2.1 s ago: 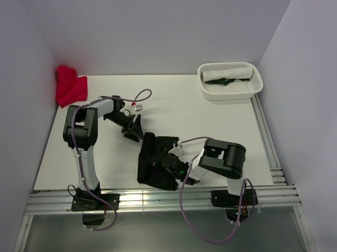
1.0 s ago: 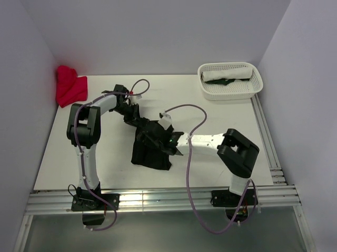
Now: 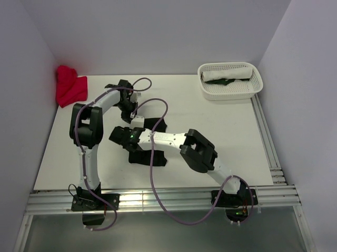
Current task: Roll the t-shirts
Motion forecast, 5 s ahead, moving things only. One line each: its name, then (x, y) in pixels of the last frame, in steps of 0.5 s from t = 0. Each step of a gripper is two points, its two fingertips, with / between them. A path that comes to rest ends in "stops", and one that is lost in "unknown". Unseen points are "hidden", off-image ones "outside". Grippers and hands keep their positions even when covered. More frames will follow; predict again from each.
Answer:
black t-shirt: (148, 142) (149, 143) (150, 145) (148, 146) (147, 146) (146, 145) (146, 145) (147, 146) (148, 147) stops
robot's left gripper: (137, 126)/(137, 126) (134, 123)/(142, 122) (133, 118)/(141, 116) (138, 134)/(142, 132) (139, 132)/(140, 132) (137, 131)/(138, 131) (139, 131)/(140, 131) (139, 131)/(141, 131) (138, 114)/(146, 113) (136, 130)/(142, 128) (140, 134)/(144, 132)
robot's right gripper: (131, 144)/(141, 144) (135, 146)/(138, 147) (139, 148)/(141, 149) (138, 149)/(139, 150) (133, 144)/(141, 149) (132, 141)/(143, 143) (130, 144)/(140, 145) (135, 146)/(136, 146) (138, 148)/(139, 148) stops

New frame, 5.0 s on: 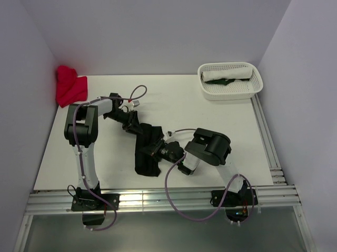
black t-shirt: (148, 150) (147, 149) (146, 150) (146, 151) (147, 151) (147, 152) (148, 154) (147, 156) (145, 156) (142, 147) (140, 141)
robot's left gripper: (142, 134)/(143, 133) (142, 133)/(142, 133) (141, 133)/(141, 133) (143, 133)/(143, 133) (145, 133)/(146, 134) (142, 121)/(151, 121) (139, 131)/(144, 130) (144, 140)/(148, 138) (149, 140)/(149, 140) (140, 126)/(140, 126) (138, 125)/(138, 125)
robot's right gripper: (140, 150)/(140, 151) (141, 148)/(146, 152) (138, 142)/(147, 145) (133, 144)/(142, 145) (136, 149)/(146, 150) (139, 151)/(144, 151) (141, 152)/(145, 153) (142, 155)/(145, 157) (136, 151)/(144, 155) (142, 146)/(153, 149) (133, 139)/(141, 141)

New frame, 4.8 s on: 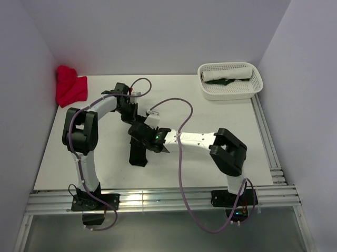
robot's left gripper: (138, 126)/(138, 126) (138, 125)/(138, 125) (136, 118)/(144, 119) (131, 124)/(137, 122) (137, 130)/(141, 128) (133, 129)/(139, 126) (135, 134)/(140, 131) (144, 134)/(144, 134) stops
robot's right gripper: (133, 139)/(144, 141) (138, 143)/(144, 144) (141, 145)/(144, 145) (142, 145)/(144, 146) (142, 147)/(144, 147) (142, 147)/(143, 147) (141, 147)/(143, 147) (140, 146)/(147, 148) (148, 144)/(159, 148) (141, 138)/(151, 145) (136, 136)/(147, 142)

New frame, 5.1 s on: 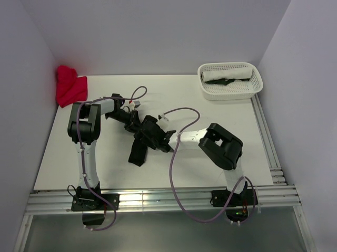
black t-shirt: (143, 140) (142, 140) (142, 139) (142, 139) (166, 131) (193, 102) (227, 82) (231, 85) (228, 86) stops
robot's left gripper: (145, 133)/(145, 133) (145, 133)/(145, 133) (142, 133)/(146, 131) (128, 120)/(135, 119) (108, 115)/(115, 114) (107, 120)/(114, 119) (109, 121)/(115, 120) (110, 121)/(115, 120) (110, 120)/(115, 119) stops
robot's right gripper: (135, 136)/(146, 142) (138, 139)/(144, 142) (141, 140)/(143, 141) (142, 140)/(144, 141) (165, 130)/(167, 131) (190, 100)/(192, 101) (226, 76)/(228, 78) (231, 82)/(232, 84) (228, 85)/(229, 87) (225, 86)/(226, 88) (224, 85)/(226, 92)

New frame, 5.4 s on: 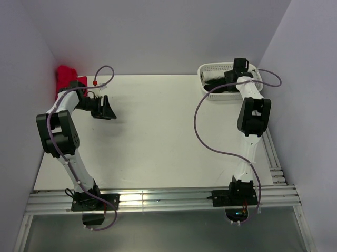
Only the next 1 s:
robot's right gripper: (226, 78)/(229, 88) (229, 72)/(233, 84) (192, 96)/(204, 106)

